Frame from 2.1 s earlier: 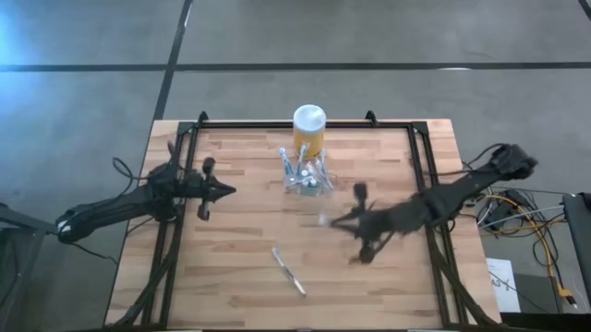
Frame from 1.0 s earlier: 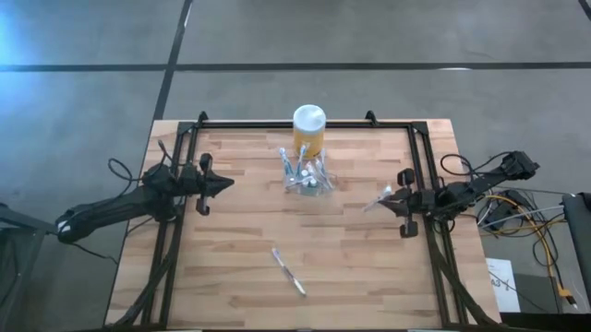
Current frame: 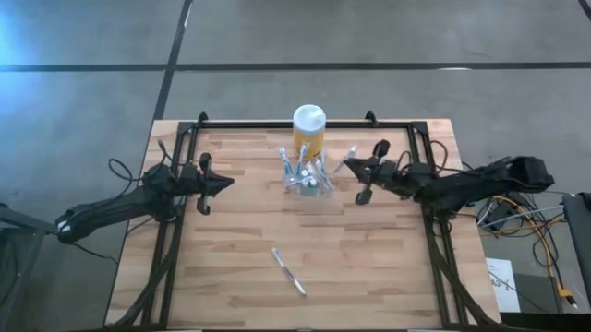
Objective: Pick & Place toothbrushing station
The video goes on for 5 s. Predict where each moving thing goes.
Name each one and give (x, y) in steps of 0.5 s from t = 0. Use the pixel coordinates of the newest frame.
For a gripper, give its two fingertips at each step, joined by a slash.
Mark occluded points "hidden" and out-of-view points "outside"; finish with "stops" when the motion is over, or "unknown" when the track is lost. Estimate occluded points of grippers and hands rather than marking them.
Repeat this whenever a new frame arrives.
white toothbrush: (345, 160) (333, 165) (323, 170) stops
robot's right gripper: (345, 160)/(345, 160) (333, 164)/(334, 164) (325, 170)/(325, 169) (322, 171)/(323, 170) (328, 169)/(334, 162) (322, 196)/(325, 189) (300, 237)/(300, 237) (285, 265)/(286, 263) (284, 270)/(289, 259) (290, 269)/(293, 260) (293, 259)/(293, 259)

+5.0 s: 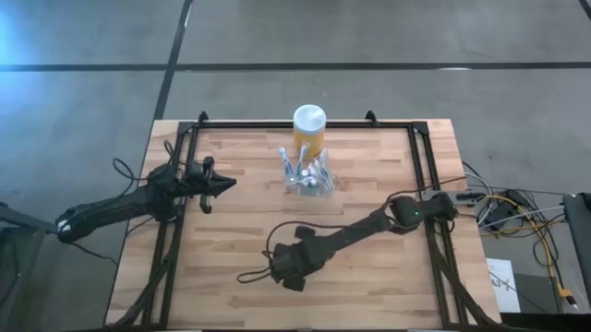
white and purple toothbrush: hidden (286, 251) (293, 241) (286, 227) (283, 224) (281, 223) (281, 222) (281, 222) (279, 216) (280, 186) (291, 172)
robot's left gripper: (237, 182)/(237, 183) (234, 202)/(233, 203) (236, 211)/(235, 213) (242, 208)/(237, 222) (268, 218)/(261, 235) (289, 211)/(285, 231) (292, 212)/(289, 232) (291, 222)/(289, 228) (287, 227)/(287, 228) (283, 181)/(283, 182) (295, 170)/(295, 171)
robot's right gripper: (293, 259)/(293, 259) (283, 255)/(284, 254) (292, 239)/(292, 239) (287, 227)/(287, 226) (284, 223)/(284, 223) (282, 222)/(282, 221) (283, 222)/(283, 222) (283, 222)/(283, 222) (288, 222)/(289, 213) (315, 233)/(315, 224) (318, 231)/(318, 231)

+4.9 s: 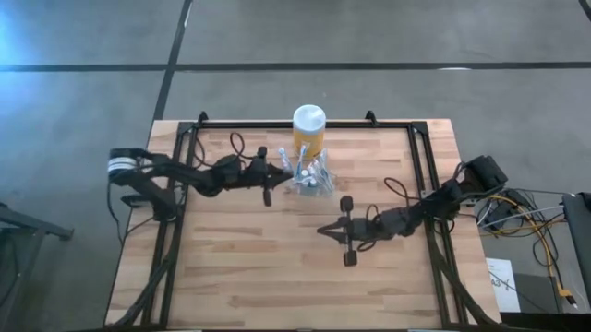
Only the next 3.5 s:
robot's left gripper: (292, 172)/(293, 173) (297, 172)/(297, 173) (296, 174)/(297, 177) (289, 173)/(292, 183) (272, 176)/(274, 190) (249, 188)/(249, 190) (233, 187)/(233, 188) (228, 192)/(228, 192)
robot's right gripper: (317, 231)/(317, 231) (318, 232)/(318, 231) (318, 232)/(318, 232) (318, 233)/(318, 232) (318, 233)/(318, 232) (340, 211)/(340, 211) (364, 195)/(364, 195) (375, 189)/(375, 189)

